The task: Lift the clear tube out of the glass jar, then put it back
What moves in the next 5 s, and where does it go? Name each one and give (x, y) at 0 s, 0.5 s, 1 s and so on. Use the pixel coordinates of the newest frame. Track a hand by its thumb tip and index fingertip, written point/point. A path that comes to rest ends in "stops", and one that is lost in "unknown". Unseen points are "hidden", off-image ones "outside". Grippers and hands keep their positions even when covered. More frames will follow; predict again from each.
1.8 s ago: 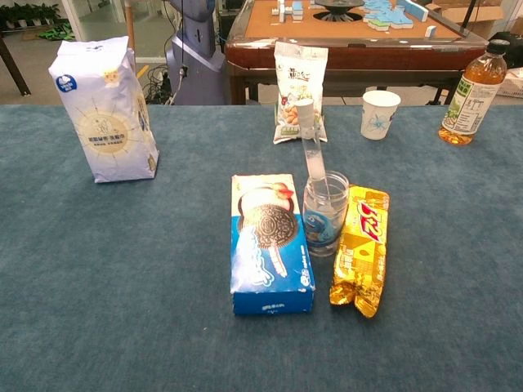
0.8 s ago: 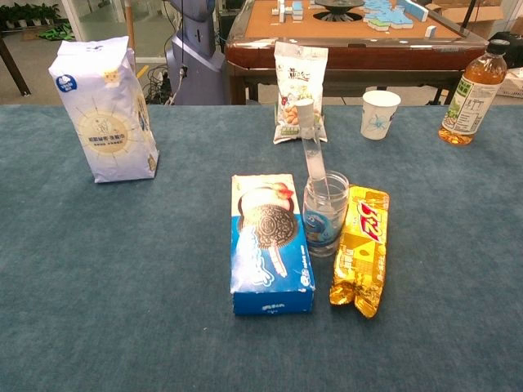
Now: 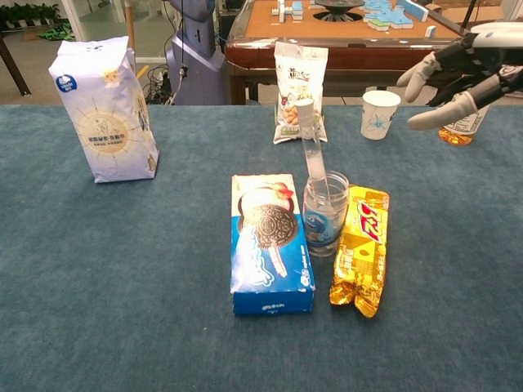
clear test tube with white cap: (315, 169) (315, 169) (315, 169) (315, 169) (316, 168) (315, 165) (317, 151) (334, 115) (360, 81) (386, 55) (415, 41)
five-fingered robot hand: (410, 123)/(409, 99) (367, 145)/(367, 122) (329, 164)/(331, 141) (315, 170)/(318, 147) (310, 167)/(314, 149) (307, 162)/(313, 149) (308, 149)/(314, 131) (326, 111)/(326, 94) (353, 75)/(355, 56) (380, 47)/(388, 26) (415, 28)/(424, 9)

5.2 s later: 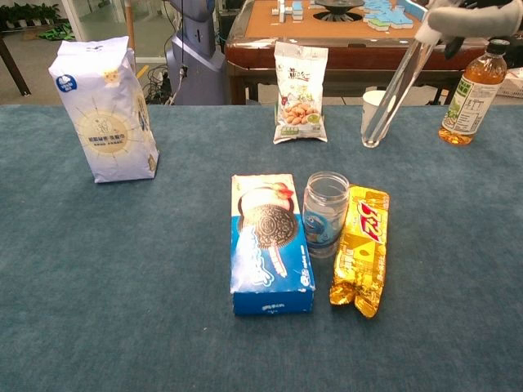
clear test tube with white cap: (427, 33) (449, 79) (452, 67) (466, 86) (474, 90) (468, 51) (473, 88) (468, 64) (478, 59) (456, 83) (411, 65)
five-fingered robot hand: (430, 19)/(439, 0) (445, 72)/(454, 51) (451, 57)/(459, 37) (460, 83)/(469, 62) (466, 89)/(479, 67) (467, 40)/(476, 20) (466, 86)/(475, 65) (467, 53)/(476, 34) (475, 48)/(484, 29) (450, 77)/(458, 57) (410, 52)/(418, 35)

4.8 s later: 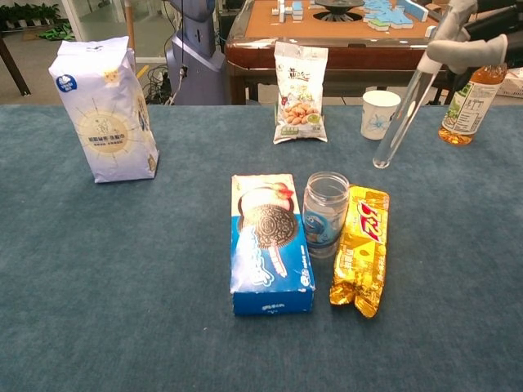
clear test tube with white cap: (430, 62) (384, 69) (346, 78) (344, 99) (341, 130) (337, 155) (333, 168) (336, 176) (339, 181) stops
five-fingered robot hand: (429, 50)/(437, 33) (380, 56)/(389, 39) (341, 65)/(349, 49) (337, 89)/(346, 73) (333, 122)/(341, 106) (330, 149)/(336, 134) (327, 163)/(331, 150) (328, 174)/(328, 155) (332, 177)/(329, 147) (341, 160)/(333, 127) (415, 126)/(395, 86)

